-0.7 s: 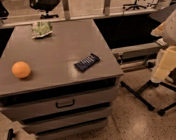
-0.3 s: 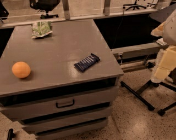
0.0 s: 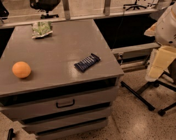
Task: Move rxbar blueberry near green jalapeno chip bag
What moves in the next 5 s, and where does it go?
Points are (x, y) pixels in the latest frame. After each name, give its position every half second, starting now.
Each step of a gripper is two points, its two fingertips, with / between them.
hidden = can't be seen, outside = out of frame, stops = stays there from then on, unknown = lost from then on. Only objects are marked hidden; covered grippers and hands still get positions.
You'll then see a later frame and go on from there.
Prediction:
dark blue rxbar blueberry snack bar: (87, 63) (87, 63) (87, 63) (87, 63) (87, 63) (86, 62) (86, 61) (85, 60) (86, 53) (87, 42) (85, 31)
robot gripper with yellow fingers: (150, 80)/(145, 34) (130, 72)/(121, 33) (114, 69)/(105, 36) (101, 68)/(92, 41) (93, 68)/(86, 49) (88, 66)/(83, 56) (86, 64)/(83, 56) (86, 64)/(83, 56) (86, 58)/(83, 49) (87, 47)/(84, 38) (86, 36)/(83, 26)

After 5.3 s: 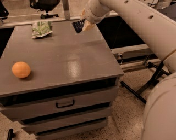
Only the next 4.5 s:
dark blue rxbar blueberry snack bar: (84, 25) (81, 23) (79, 21) (73, 21) (67, 20) (63, 21) (63, 24) (64, 31) (65, 33) (65, 33)
robot gripper with yellow fingers: (84, 30)/(82, 19) (82, 28)/(79, 16) (79, 27)/(77, 14) (73, 26)/(71, 14) (68, 26)/(65, 14) (64, 27)/(61, 15) (64, 29)/(61, 16) (67, 35)/(58, 6) (70, 35)/(59, 0) (76, 30)/(65, 0)

